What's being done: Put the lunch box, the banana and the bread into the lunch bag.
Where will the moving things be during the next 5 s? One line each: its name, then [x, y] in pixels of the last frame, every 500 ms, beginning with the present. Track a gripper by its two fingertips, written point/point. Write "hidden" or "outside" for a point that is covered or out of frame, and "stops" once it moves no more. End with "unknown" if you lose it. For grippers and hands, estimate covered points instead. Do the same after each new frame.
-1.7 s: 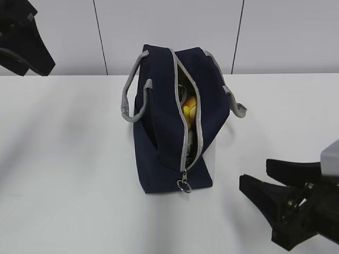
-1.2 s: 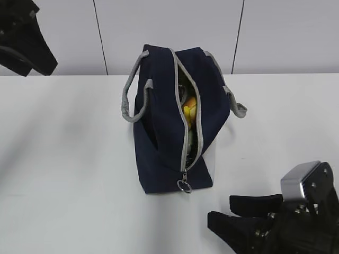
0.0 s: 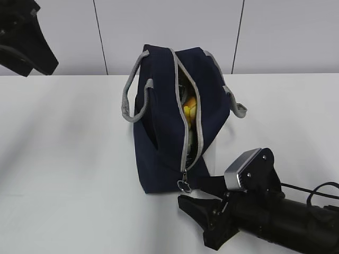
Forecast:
navy and white lunch bag: [177, 116] [177, 116] [177, 116] [177, 116] [177, 116] [177, 116] [177, 116] [177, 116] [176, 110] [173, 105] [169, 103]
robot's right gripper: [181, 203]/[198, 186] [177, 198]/[192, 184] [177, 195]/[187, 185] [177, 194]/[187, 185] [181, 204]/[191, 195] [180, 197]/[187, 191] [183, 196]/[183, 196] [189, 187]/[189, 187] [196, 161]/[196, 161] [187, 117]/[187, 117] [179, 74]/[179, 74]

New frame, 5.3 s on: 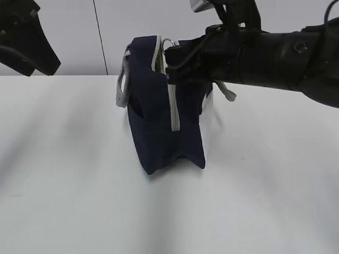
navy and white lunch bag: [167, 101] [165, 90] [164, 84] [164, 85] [156, 95] [147, 106] [141, 111] [140, 112] [136, 116] [132, 120] [130, 123]
robot's left gripper: [33, 69]/[52, 68] [69, 76]/[86, 76] [113, 73]/[127, 72] [142, 78]/[149, 78] [123, 102]/[123, 102] [102, 113]/[102, 113] [92, 118]/[92, 118] [89, 118]/[90, 118] [83, 100]/[90, 104] [91, 56]/[106, 62] [116, 67]/[130, 71]
robot's right gripper: [171, 55]/[171, 55] [163, 27]/[163, 27] [161, 14]/[161, 14] [161, 14]/[161, 14] [165, 20]/[165, 20] [173, 24]/[173, 24] [182, 34]/[182, 34] [200, 36]/[200, 36] [184, 35]/[184, 35] [171, 31]/[171, 31] [166, 31]/[166, 31]

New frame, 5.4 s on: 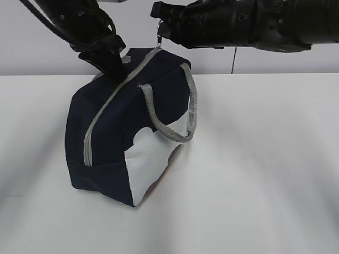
navy and white lunch bag: [128, 126] [125, 118] [120, 106] [113, 108] [110, 111] [111, 114] [112, 117] [110, 118] [106, 122] stops
robot's left gripper: [122, 79]/[122, 79] [116, 70]/[116, 70] [108, 49]/[108, 49] [103, 46]/[103, 46] [102, 47]/[102, 47] [110, 62]/[110, 62] [110, 64]/[110, 64] [101, 64]/[102, 64] [83, 51]/[103, 55] outside/[23, 39] outside
robot's right gripper: [165, 31]/[165, 31] [175, 32]/[175, 32] [190, 37]/[190, 37] [189, 68]/[189, 68] [188, 72]/[188, 72] [182, 68]/[196, 69] [176, 51]/[192, 47] [197, 56]/[215, 51] [215, 47]/[235, 41] [226, 42]/[247, 36] [226, 42]/[247, 36]

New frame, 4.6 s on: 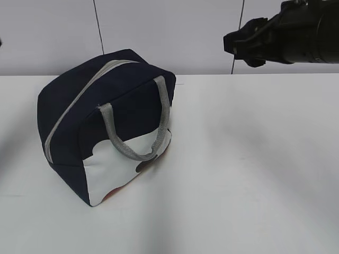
robot's right gripper: [226, 42]/[247, 36] [226, 42]/[247, 36] [227, 41]/[247, 35] [228, 40]/[249, 34] [229, 40]/[250, 35] [229, 40]/[250, 34] [239, 34]/[261, 29] [250, 41]/[273, 34] [254, 78]/[275, 70] [297, 76]/[321, 66] outside

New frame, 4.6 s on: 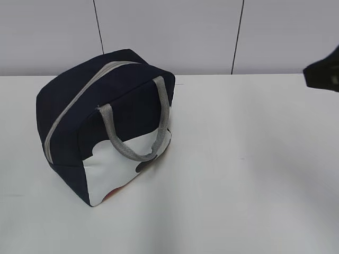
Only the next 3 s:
robot's right gripper: [306, 79]/[331, 69] outside outside stops

